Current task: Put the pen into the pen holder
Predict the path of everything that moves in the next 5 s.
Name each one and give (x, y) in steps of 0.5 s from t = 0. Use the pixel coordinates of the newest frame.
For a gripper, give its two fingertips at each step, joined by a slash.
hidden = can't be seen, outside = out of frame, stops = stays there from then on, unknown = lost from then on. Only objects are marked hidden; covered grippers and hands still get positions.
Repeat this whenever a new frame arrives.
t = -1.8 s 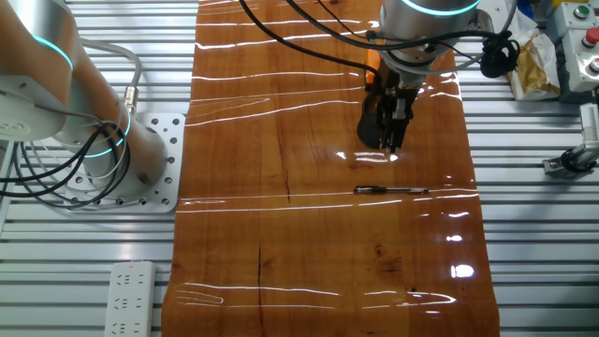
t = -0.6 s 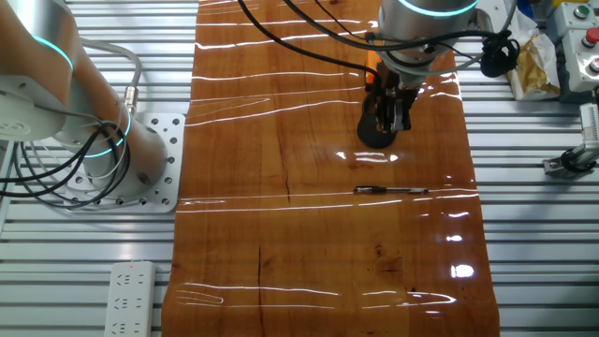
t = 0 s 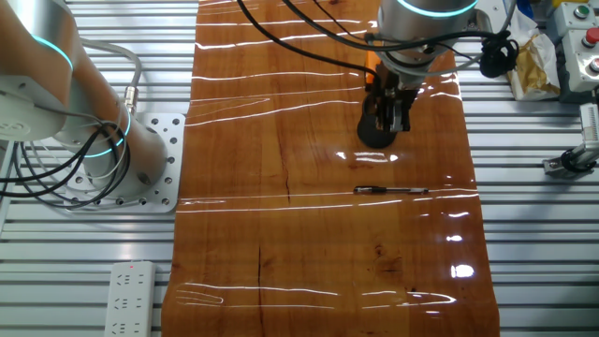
gripper: (381, 127)/(381, 127) (380, 126)/(380, 126) (381, 126)/(381, 126) (383, 140)/(383, 140) (383, 170)/(383, 170) (378, 180)/(378, 180) (368, 186)/(368, 186) (366, 191)/(366, 191) (366, 190)/(366, 192) (364, 181)/(368, 203) (362, 179)/(367, 206)

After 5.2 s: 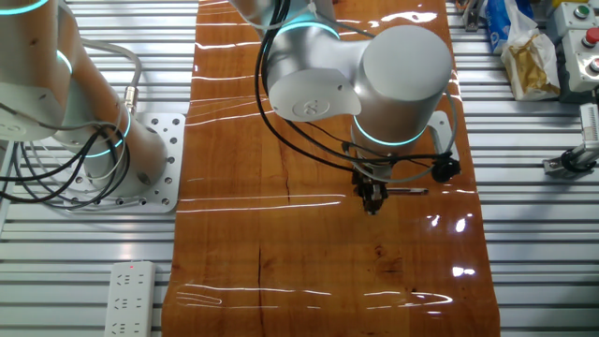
black pen: (390, 190) (390, 190) (390, 190) (392, 185) (393, 182) (400, 174) (409, 156) (409, 131) (408, 112) (408, 96) (405, 92)
gripper: (362, 180)/(367, 206) (362, 180)/(367, 205) (362, 184)/(366, 202) (365, 191)/(366, 195) (367, 185)/(368, 190) (372, 179)/(373, 183) (380, 155)/(381, 160) (379, 131)/(380, 136) (380, 106)/(381, 111) (378, 97)/(378, 101) (375, 92)/(376, 96)

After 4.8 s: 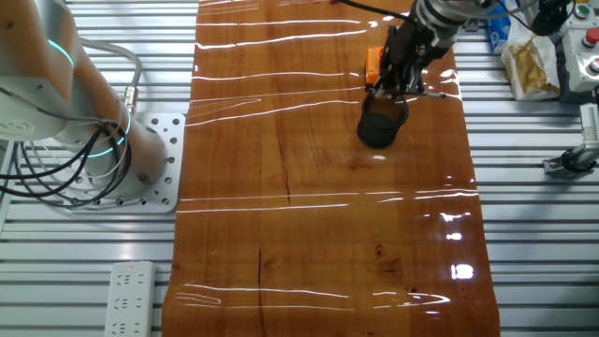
black pen: (406, 92) (402, 92) (395, 93) (387, 94) (378, 96) (371, 98) (367, 100) (365, 105) (365, 109) (366, 111) (370, 111)
gripper: (377, 92)/(378, 96) (377, 89)/(378, 93) (363, 93)/(364, 97) (360, 90)/(361, 95) (351, 93)/(351, 98) (345, 95)/(346, 100) (344, 96)/(344, 101) (341, 101)/(342, 106) (343, 105)/(344, 109) (343, 107)/(344, 111) (349, 105)/(350, 110)

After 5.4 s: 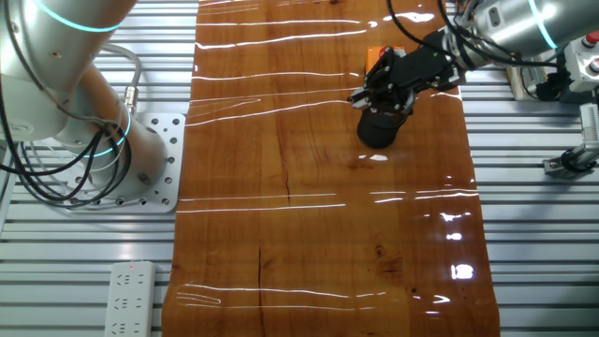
gripper: (354, 103)/(354, 108) (350, 107)/(351, 111) (359, 106)/(360, 111) (359, 107)/(360, 112) (359, 109)/(360, 114) (361, 110)/(362, 114) (360, 110)/(360, 115) (360, 107)/(362, 116) (359, 101)/(361, 110) (361, 100)/(362, 102) (377, 91)/(377, 91)

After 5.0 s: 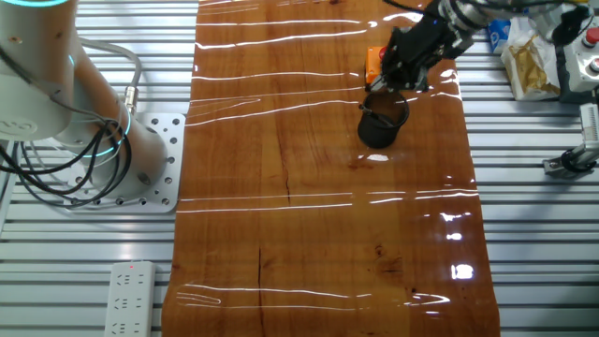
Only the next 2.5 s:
gripper: (377, 91)/(377, 91) (389, 86)/(389, 86) (399, 105)/(399, 105) (402, 119)/(402, 119) stops

